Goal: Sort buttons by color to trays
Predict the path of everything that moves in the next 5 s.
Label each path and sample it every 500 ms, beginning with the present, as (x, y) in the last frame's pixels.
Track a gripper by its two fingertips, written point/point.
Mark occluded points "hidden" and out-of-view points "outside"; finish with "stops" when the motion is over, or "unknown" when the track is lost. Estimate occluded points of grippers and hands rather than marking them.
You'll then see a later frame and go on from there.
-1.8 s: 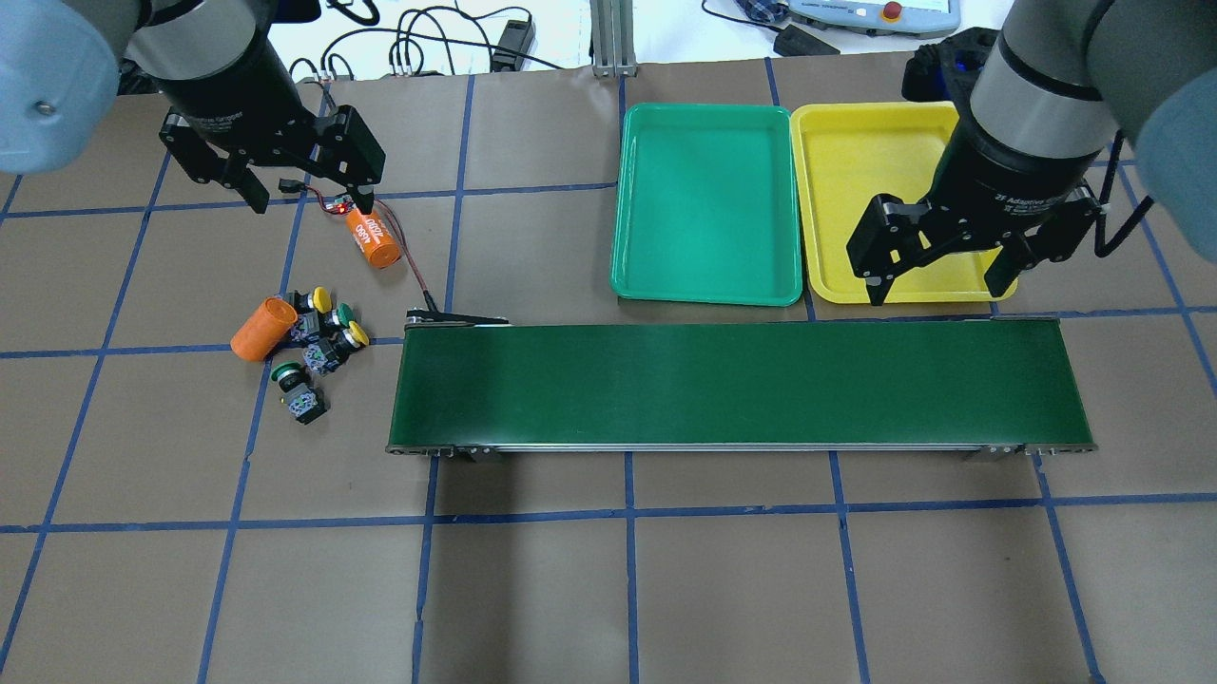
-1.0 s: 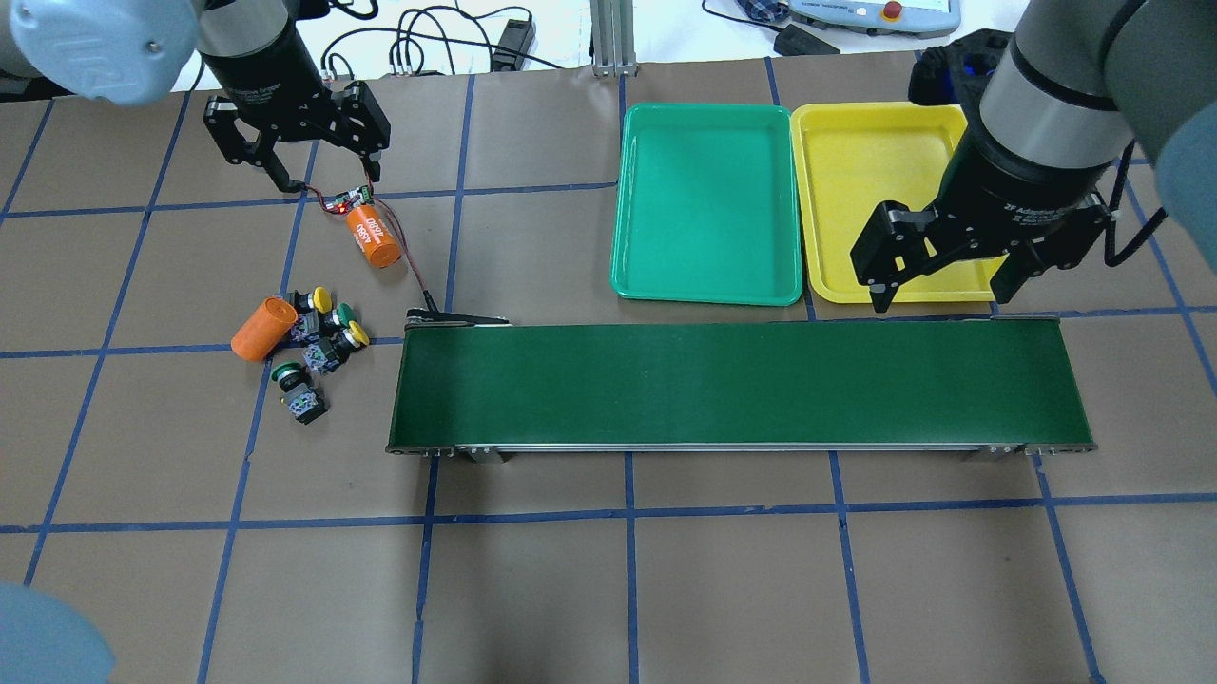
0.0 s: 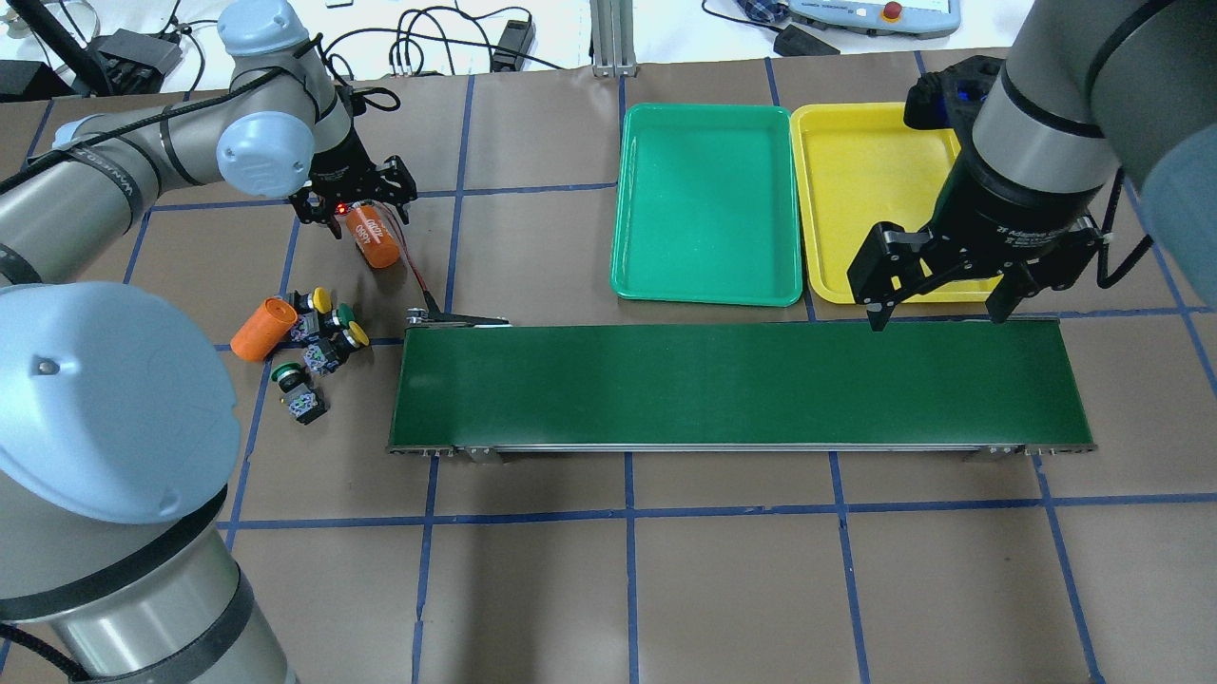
orange cylinder marked 4680: (373, 236) (368, 231) (364, 227) (399, 248) (446, 288) (465, 326) (479, 358) (509, 378) (531, 383) (549, 381) (567, 380)
robot's left gripper: (342, 234)/(403, 220) (346, 250)/(391, 238) (350, 240)/(381, 231) (386, 246)/(421, 248) (448, 289)/(468, 315) (464, 319)/(471, 353) (477, 347)/(483, 383) (488, 324)/(498, 388) (427, 269)/(447, 334) (297, 231)/(327, 282) (239, 263)/(260, 306)
robot's right gripper: (878, 320)/(987, 313) (877, 325)/(986, 319) (877, 344)/(985, 338) stops

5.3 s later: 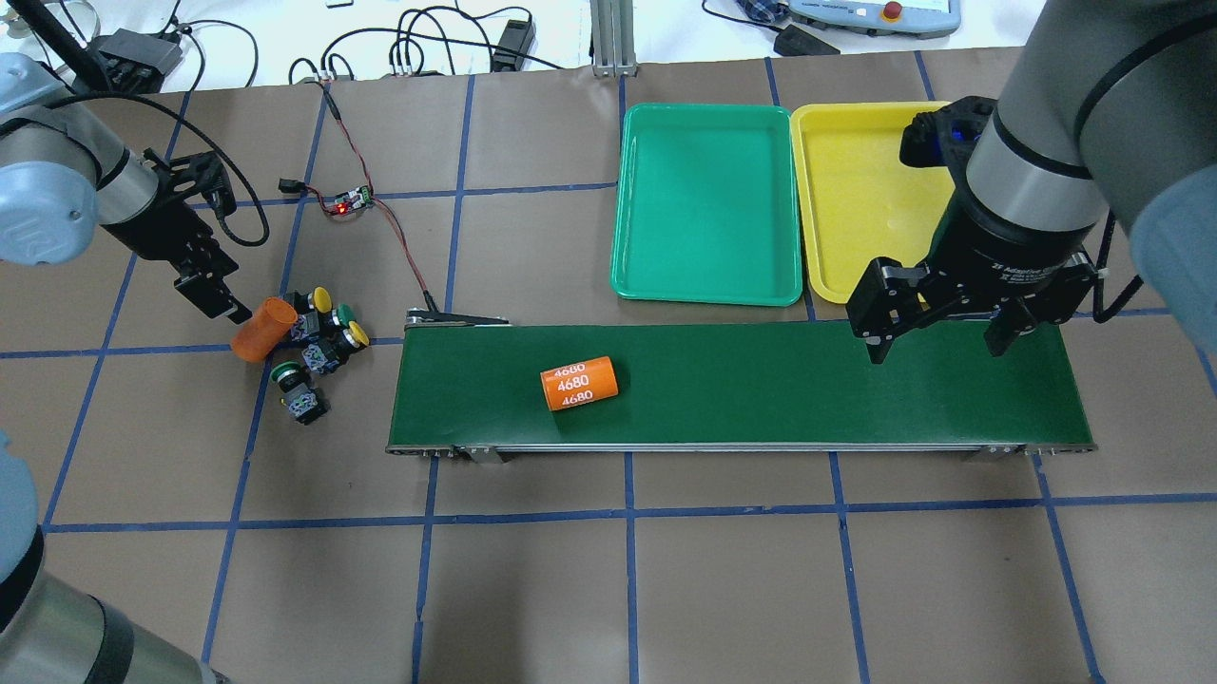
orange cylinder marked 4680: (580, 384) (597, 380) (617, 382) (636, 380) (655, 380) (673, 380) (690, 380) (707, 380) (724, 380) (741, 380) (758, 380)
plain orange cylinder: (264, 329) (264, 328) (259, 320) (289, 302) (398, 330) (448, 364) (466, 370) (484, 375) (500, 376) (516, 376) (533, 376)
robot's left gripper: (234, 275)/(247, 318) (257, 310)/(268, 350) (265, 305)/(272, 327) (294, 278)/(297, 305) (431, 321)/(430, 356) (460, 348)/(460, 384) (465, 351)/(471, 397) (414, 303)/(428, 369) (255, 294)/(296, 338) (241, 343)/(304, 351) (264, 400)/(331, 387)

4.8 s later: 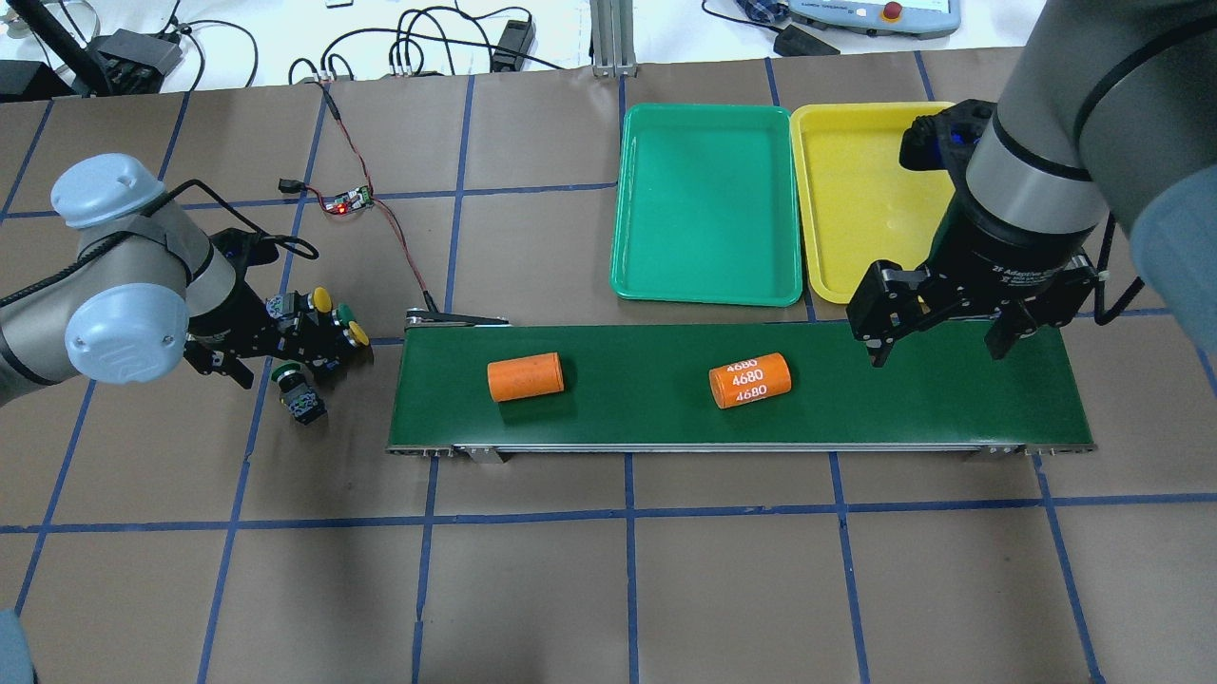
orange cylinder marked 4680: (749, 380) (767, 380) (784, 380) (801, 379) (817, 378) (834, 378) (850, 378) (866, 378) (884, 378) (902, 378) (920, 378)
plain orange cylinder: (525, 376) (541, 376) (558, 376) (575, 376) (591, 376) (608, 376) (623, 376) (638, 376) (655, 376) (673, 376) (690, 376)
green-capped push button: (299, 393) (299, 393) (293, 388) (296, 362) (349, 329) (450, 343) (489, 359) (509, 361) (526, 361) (542, 361) (559, 361)
robot's left gripper: (254, 379)/(321, 371) (271, 397)/(334, 384) (279, 390)/(318, 384) (264, 372)/(295, 368) (339, 319)/(371, 321) (439, 336)/(469, 343) (470, 350)/(511, 362) (369, 288)/(436, 303) (255, 244)/(304, 269) (255, 256)/(288, 290) (255, 273)/(273, 314)

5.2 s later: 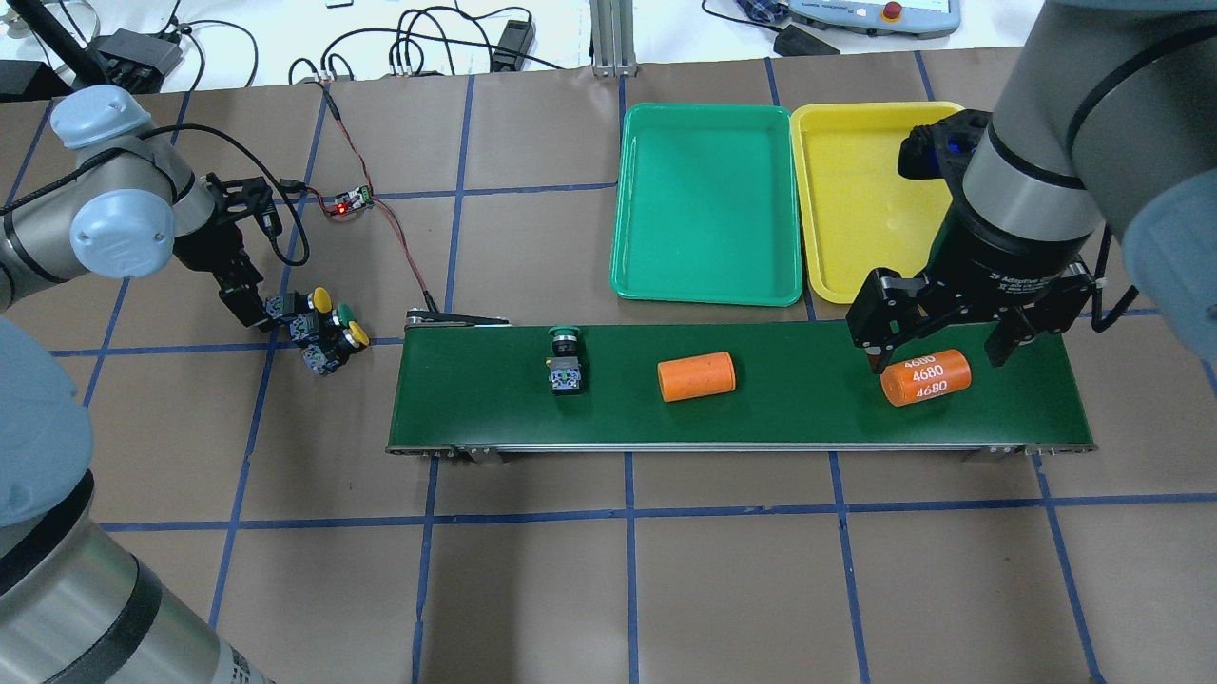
orange cylinder marked 4680: (926, 378) (945, 376) (960, 378) (978, 378) (997, 377) (1015, 376) (1034, 376) (1051, 376) (1070, 375) (1098, 390) (1121, 374)
plain orange cylinder: (696, 376) (713, 376) (730, 376) (748, 374) (767, 374) (783, 374) (800, 374) (817, 374) (835, 374) (853, 374) (870, 374)
green-capped push button: (565, 361) (582, 361) (599, 361) (615, 361) (632, 361) (649, 361) (666, 360) (683, 360) (700, 359) (717, 359) (733, 359)
yellow-capped push button: (299, 304) (299, 304) (299, 304) (299, 302) (275, 274) (333, 287) (392, 321) (442, 359) (479, 380) (496, 380) (512, 380)
robot's left gripper: (258, 284)/(271, 326) (266, 292)/(275, 337) (274, 291)/(279, 337) (280, 300)/(282, 323) (249, 273)/(256, 295) (302, 304)/(324, 315) (408, 358)/(439, 359) (450, 400)/(482, 389) (445, 413)/(500, 390) (388, 347)/(461, 325) (322, 295)/(390, 281)
robot's right gripper: (878, 362)/(985, 356) (878, 363)/(985, 356) (878, 362)/(985, 356) (878, 363)/(986, 356) (879, 363)/(986, 356) (877, 360)/(985, 354) (870, 361)/(975, 355) (853, 355)/(950, 350) (809, 341)/(897, 333) (732, 335)/(813, 326) (718, 345)/(793, 336)

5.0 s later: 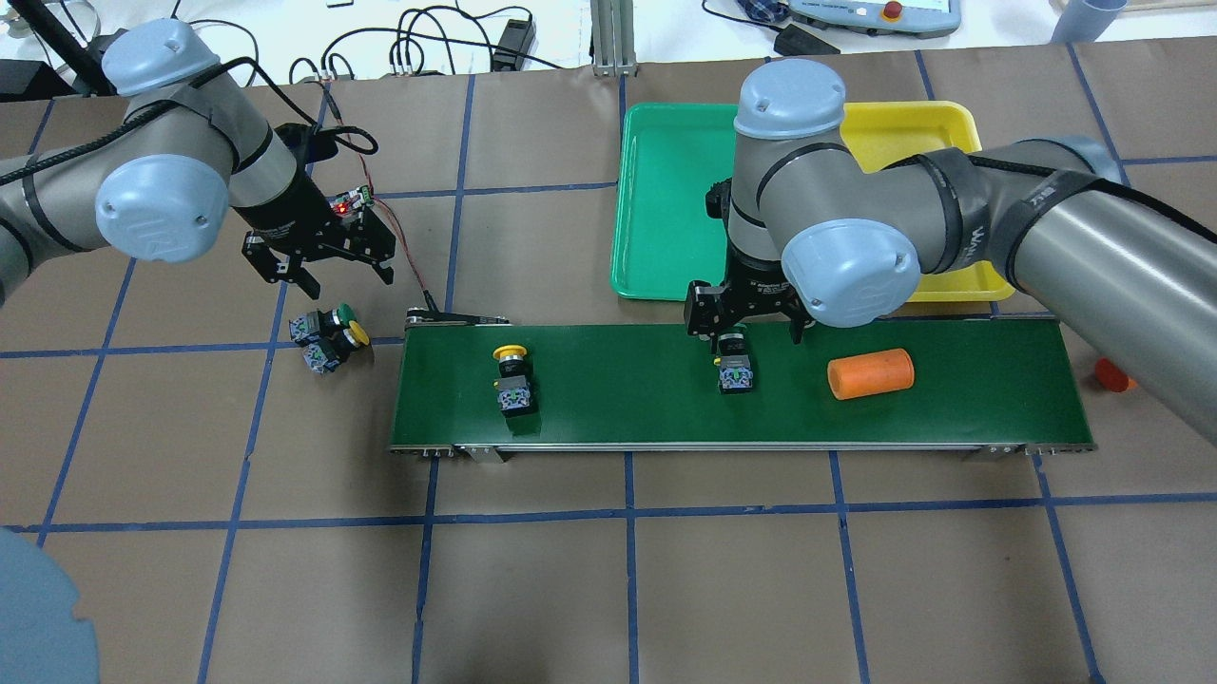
plain orange cylinder: (871, 374) (887, 374) (906, 372) (922, 372) (937, 371) hidden (979, 371) (989, 371) (1006, 371) (1022, 371) (1039, 371)
green-capped push button: (734, 359) (748, 359) (755, 355) (758, 293) (746, 218) (739, 224) stops
yellow-capped push button: (513, 380) (529, 380) (546, 380) (560, 380) (576, 380) (592, 380) (608, 380) (623, 380) (639, 380) (656, 380) (671, 380)
green-capped push button: (319, 325) (319, 325) (319, 325) (318, 323) (319, 323) (319, 323) (323, 321) (355, 330) (406, 348) (457, 367) (491, 376)
robot's left gripper: (319, 295)/(386, 281) (284, 305)/(346, 295) (291, 316)/(351, 307) (287, 323)/(347, 314) (288, 318)/(349, 308) (289, 322)/(349, 310) (302, 334)/(360, 320) (301, 311)/(352, 300) (375, 326)/(431, 323) (440, 380)/(499, 379) (448, 348)/(519, 347)
robot's right gripper: (717, 346)/(793, 337) (715, 354)/(785, 346) (738, 353)/(769, 350) (743, 285)/(775, 281) (729, 210)/(759, 206) (728, 214)/(755, 211) (716, 212)/(779, 205) (735, 203)/(807, 195) (793, 236)/(880, 231) (836, 309)/(929, 312) (815, 310)/(902, 315)

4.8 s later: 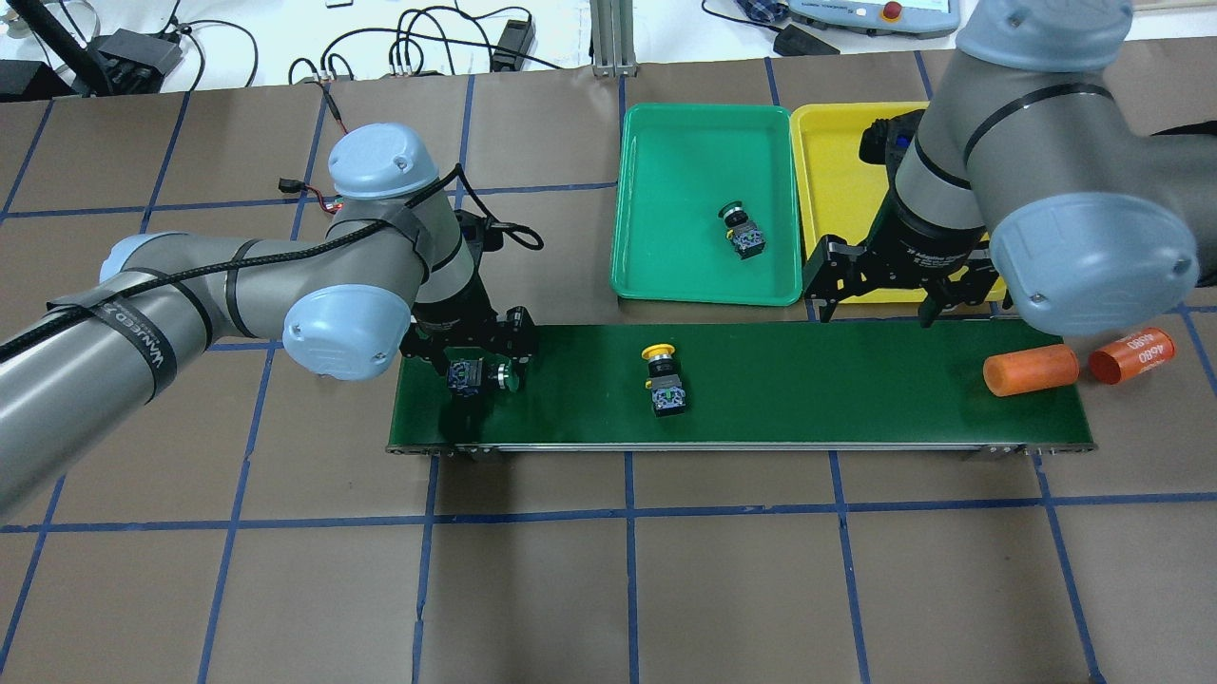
plain orange cylinder: (1031, 371) (1048, 371) (1066, 370) (1081, 365) hidden hidden hidden hidden (1084, 340) stops
yellow-capped push button: (664, 380) (679, 380) (695, 380) (712, 380) (730, 380) (759, 366) (823, 311) (887, 256) (938, 213) (933, 225) (932, 228)
green-capped push button: (483, 376) (498, 376) (514, 376) (529, 376) (546, 376) (563, 376) (579, 376) (595, 376) (611, 376) (626, 376) (644, 376)
yellow-capped push button: hidden (337, 350) (337, 350) (337, 350) (338, 351) (341, 350) (351, 343) (361, 336) (381, 336) (449, 364) (483, 356)
robot's left gripper: (449, 371)/(518, 371) (411, 321)/(484, 314) (313, 315)/(380, 294) (281, 354)/(342, 326) (288, 352)/(348, 324) (302, 356)/(360, 327) (312, 366)/(368, 338) (315, 350)/(365, 329) (359, 346)/(417, 332) (429, 373)/(487, 368) (454, 364)/(514, 355)
robot's right gripper: (828, 313)/(919, 318) (793, 308)/(876, 311) (763, 321)/(843, 320) (718, 343)/(793, 336) (700, 366)/(772, 360) (719, 385)/(769, 381) (763, 365)/(798, 361) (888, 270)/(925, 269) (923, 208)/(956, 206) (923, 212)/(966, 210) (934, 200)/(1010, 197)

